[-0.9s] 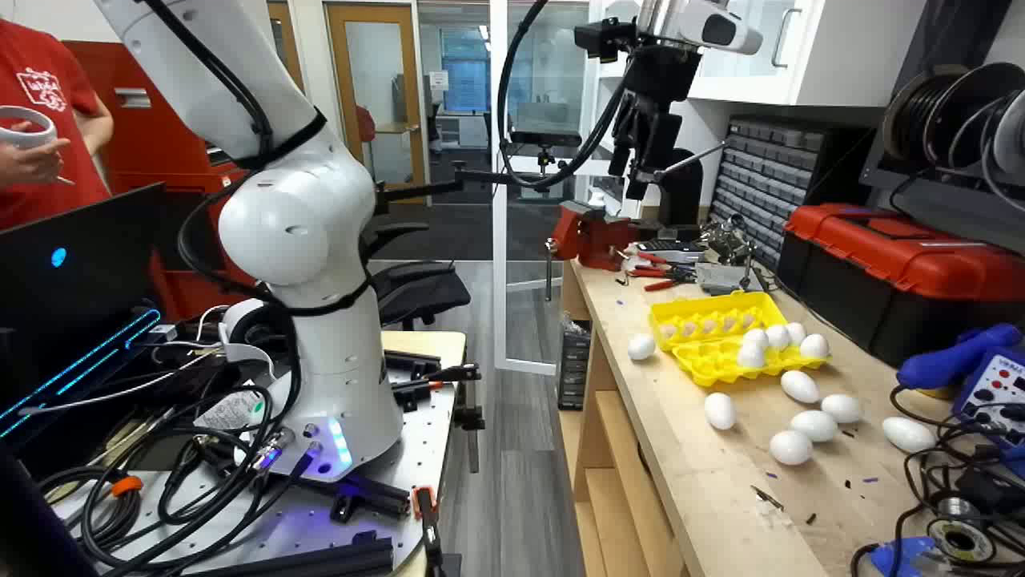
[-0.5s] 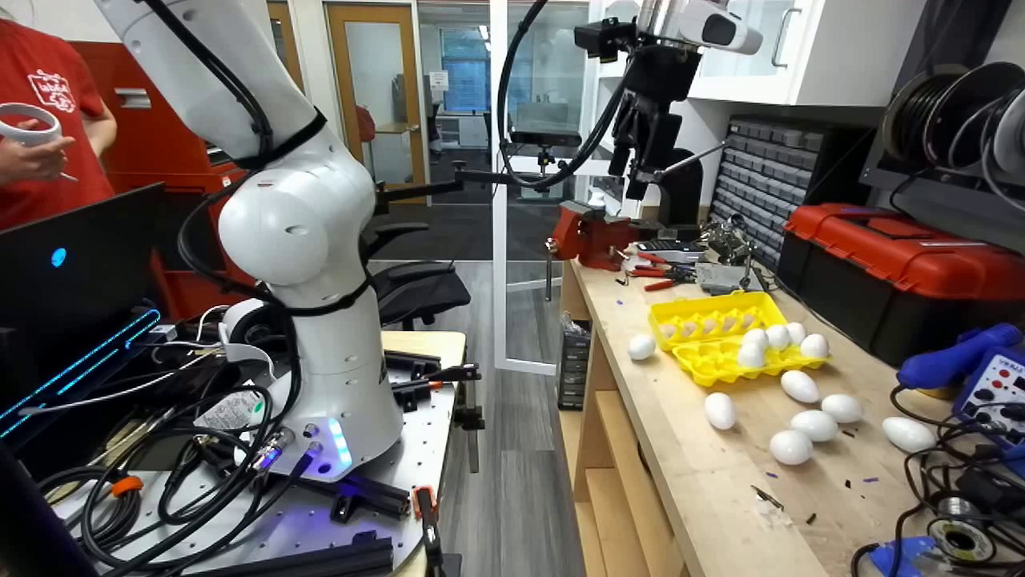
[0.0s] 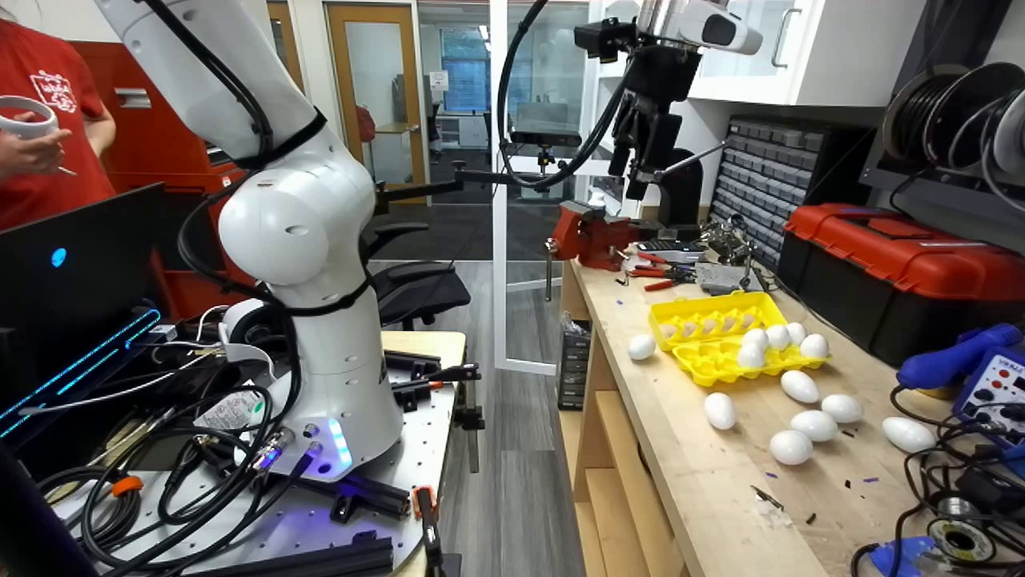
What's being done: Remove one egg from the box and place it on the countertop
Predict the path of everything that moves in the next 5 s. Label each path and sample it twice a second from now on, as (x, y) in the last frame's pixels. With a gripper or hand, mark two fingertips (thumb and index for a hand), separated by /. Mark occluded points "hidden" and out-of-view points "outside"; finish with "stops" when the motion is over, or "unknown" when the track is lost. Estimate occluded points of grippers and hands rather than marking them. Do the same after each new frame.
human hand on the left: (32, 115)/(72, 133) (58, 129)/(93, 145) (128, 152)/(160, 165) (161, 154)/(192, 164) (158, 143)/(189, 154) (153, 132)/(184, 144) (156, 136)/(186, 149) (167, 154)/(196, 167) (178, 172)/(205, 185) (180, 187)/(206, 200) (181, 202)/(205, 213)
gripper: (635, 199)/(618, 177) (636, 199)/(618, 178) (670, 210)/(647, 191) (703, 237)/(679, 221) (723, 240)/(697, 225) (722, 247)/(696, 232) (735, 259)/(708, 242) (749, 279)/(719, 262) (765, 297)/(732, 280) (768, 322)/(736, 303) (771, 346)/(739, 325)

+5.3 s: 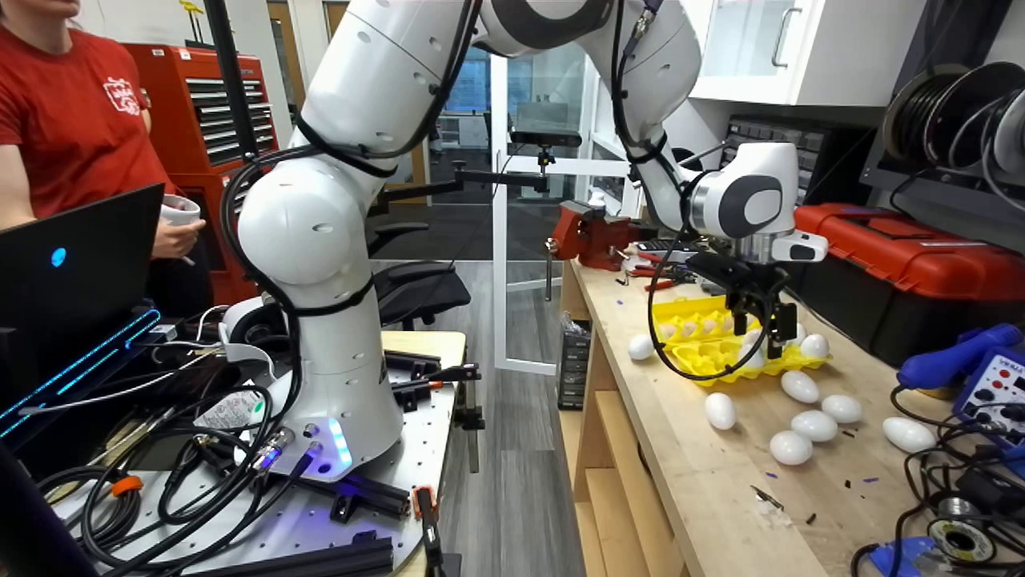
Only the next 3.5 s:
white egg: (751, 357) (751, 357) (751, 355) (754, 348) (774, 339) (798, 365) (786, 386) (761, 398)
human hand on the left: (181, 212)/(205, 223) (172, 213)/(195, 225) (161, 195)/(185, 205) (149, 180)/(174, 191) (138, 183)/(162, 196) outside outside outside
gripper: (773, 356)/(741, 335) (765, 364)/(739, 346) (760, 363)/(744, 352) (763, 352)/(747, 341) (785, 340)/(767, 330) (812, 370)/(792, 358) (797, 392)/(778, 380) (799, 399)/(767, 378)

